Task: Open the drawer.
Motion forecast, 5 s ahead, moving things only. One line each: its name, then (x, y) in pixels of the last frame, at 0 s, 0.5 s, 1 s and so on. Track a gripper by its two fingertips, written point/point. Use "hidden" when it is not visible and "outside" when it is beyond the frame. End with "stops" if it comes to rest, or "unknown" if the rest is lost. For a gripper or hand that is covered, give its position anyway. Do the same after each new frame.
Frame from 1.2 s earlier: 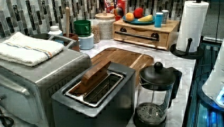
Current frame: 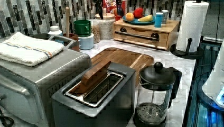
black robot gripper: (102, 19)/(119, 16) (108, 28)/(121, 23) (112, 34)/(122, 28) (116, 34)/(123, 28) (125, 32)/(130, 25) (130, 31)/(136, 25) (129, 33)/(135, 26) (127, 34)/(132, 27) (128, 37)/(134, 30) (131, 43)/(137, 35) (130, 44)/(137, 37)

